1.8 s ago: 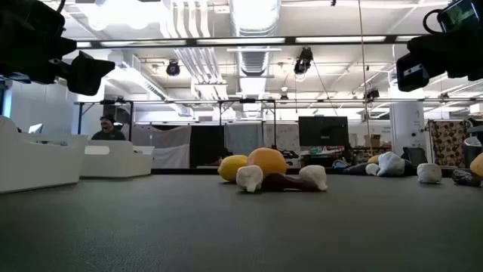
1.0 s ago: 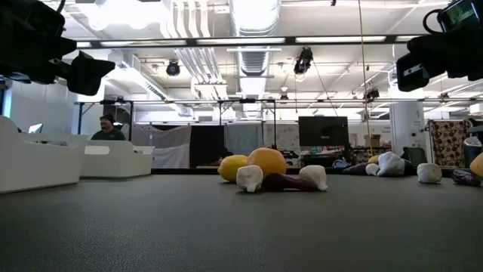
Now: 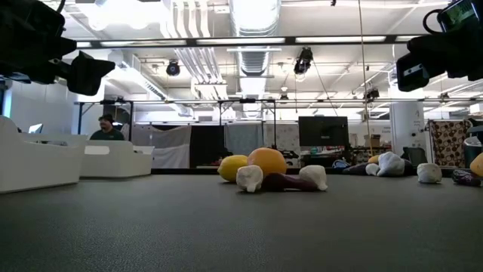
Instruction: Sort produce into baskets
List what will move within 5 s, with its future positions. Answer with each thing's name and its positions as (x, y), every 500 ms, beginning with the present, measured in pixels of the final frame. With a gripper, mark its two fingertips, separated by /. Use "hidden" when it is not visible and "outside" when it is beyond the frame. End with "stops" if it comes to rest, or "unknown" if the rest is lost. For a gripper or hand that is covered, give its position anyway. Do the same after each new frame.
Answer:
large orange: (266, 165) (266, 165) (266, 165) (266, 165) (266, 165) (266, 165) (266, 165) (264, 165) (256, 166) stops
right gripper: (408, 45)/(411, 42) (404, 35)/(407, 32) (401, 26)/(404, 22) (386, 33)/(389, 30) (337, 69)/(338, 66) (294, 101)/(285, 100) (284, 133)/(259, 129) (286, 164)/(251, 154) (282, 178)/(255, 169) (273, 177)/(257, 168) (265, 176)/(258, 168)

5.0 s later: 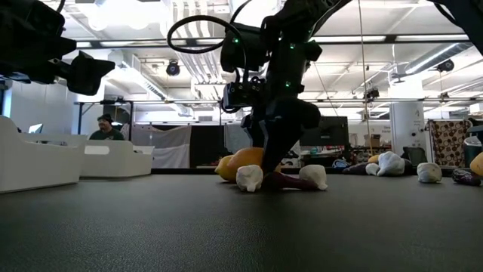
large orange: (254, 166) (282, 130) hidden hidden hidden hidden hidden hidden hidden hidden hidden
yellow-orange fruit: (481, 167) (481, 167) (481, 167) (481, 167) (481, 167) (481, 167) (481, 167) (481, 167) (481, 167) (481, 167) (472, 149)
right gripper: (265, 176)/(258, 168) (293, 136)/(283, 129) outside outside outside outside outside outside outside outside (481, 144)/(477, 133)

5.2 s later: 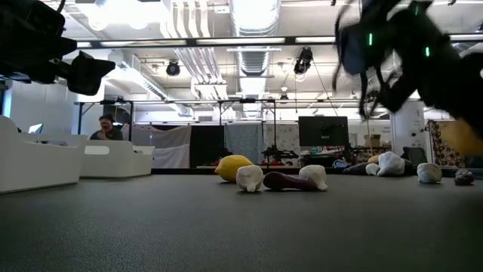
yellow lemon: (234, 168) (234, 168) (234, 168) (234, 168) (234, 168) (234, 168) (234, 168) (234, 168) (233, 168) (282, 94) (468, 10)
right gripper: (481, 144)/(477, 133) outside outside outside outside (324, 69)/(320, 60) (239, 112)/(236, 105) (231, 168)/(236, 164) (230, 175)/(235, 170) (283, 99)/(279, 93) outside

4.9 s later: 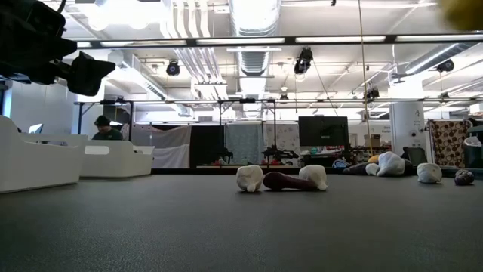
yellow-orange fruit: (378, 164) (378, 164) (378, 164) (378, 164) (378, 164) (378, 164) (378, 164) (377, 163) (372, 162) (365, 159) hidden
right gripper: outside outside outside outside (400, 110)/(414, 97) (368, 144)/(386, 135) (362, 160)/(382, 150) (363, 166)/(385, 157) (363, 166)/(383, 157) (359, 164)/(377, 154) outside

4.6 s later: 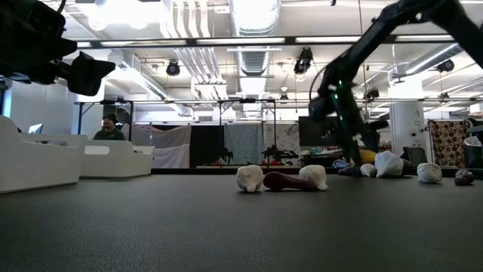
left gripper: (115, 66)/(112, 64) (115, 66)/(112, 64) (115, 66)/(112, 64) (115, 66)/(112, 64) (115, 66)/(112, 64) (115, 66)/(112, 64) (115, 66)/(112, 64) (116, 52)/(113, 50) (117, 29)/(114, 27) (118, 1)/(115, 0) outside
right gripper: (358, 164)/(376, 154) outside outside outside outside outside outside outside (283, 54)/(276, 42) (266, 42)/(259, 37) (268, 6)/(265, 2)

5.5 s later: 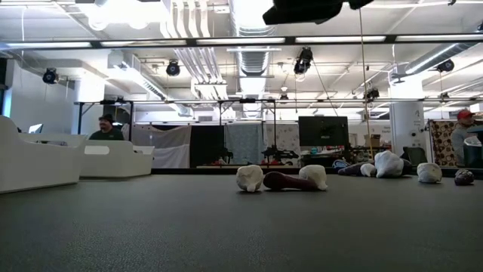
yellow lemon: hidden hidden hidden hidden hidden hidden hidden (211, 145) (230, 161) (239, 157) (262, 164)
left gripper: outside outside outside outside outside outside outside (209, 157)/(209, 150) (232, 171)/(226, 163) (225, 158)/(217, 155) (225, 152)/(214, 155)
right gripper: (266, 23)/(263, 17) (265, 31)/(261, 25) (264, 33)/(261, 27) (265, 34)/(262, 28) (266, 37)/(263, 30) (265, 37)/(261, 31) (276, 55)/(270, 48) (295, 93)/(287, 86) (283, 128)/(280, 119) (259, 149)/(258, 142) (251, 148)/(249, 144)

